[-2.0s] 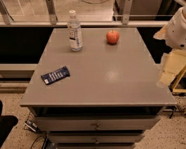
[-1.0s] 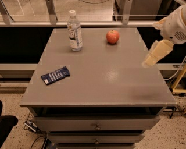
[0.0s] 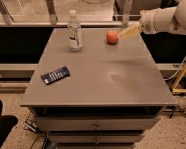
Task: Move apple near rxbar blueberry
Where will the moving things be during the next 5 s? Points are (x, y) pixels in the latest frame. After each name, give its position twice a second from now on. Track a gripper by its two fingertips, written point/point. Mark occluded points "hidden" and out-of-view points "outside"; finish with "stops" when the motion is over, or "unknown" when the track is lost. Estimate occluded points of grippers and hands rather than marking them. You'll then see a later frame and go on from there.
robot gripper with yellow fingers: (118, 37)/(140, 13) (116, 37)/(137, 16) (113, 38)/(133, 19) (111, 38)/(129, 22) (108, 38)/(122, 26) (106, 38)/(116, 29) (105, 38)/(110, 32) (105, 37)/(109, 32) (104, 37)/(109, 32) (104, 36)/(109, 30) (104, 35)/(110, 28)

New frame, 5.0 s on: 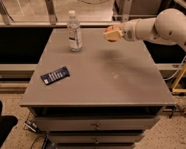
red apple: (113, 34) (109, 43) (104, 53) (95, 62) (88, 67) (83, 71) (78, 74) (78, 75) (77, 75) (75, 76) (74, 77)
robot gripper with yellow fingers: (104, 35)/(110, 28) (100, 45)/(106, 37) (94, 56)/(100, 46) (86, 66)/(92, 54) (80, 72)/(85, 59) (75, 77)/(80, 62) (70, 82)/(74, 66) (70, 83)/(74, 66) (70, 85)/(74, 66) (76, 93)/(83, 57) (81, 86)/(89, 51)

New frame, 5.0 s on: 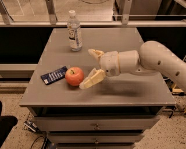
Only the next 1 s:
robot gripper with yellow fingers: (81, 86)/(89, 51) (96, 67)/(108, 33) (114, 47)/(133, 17)

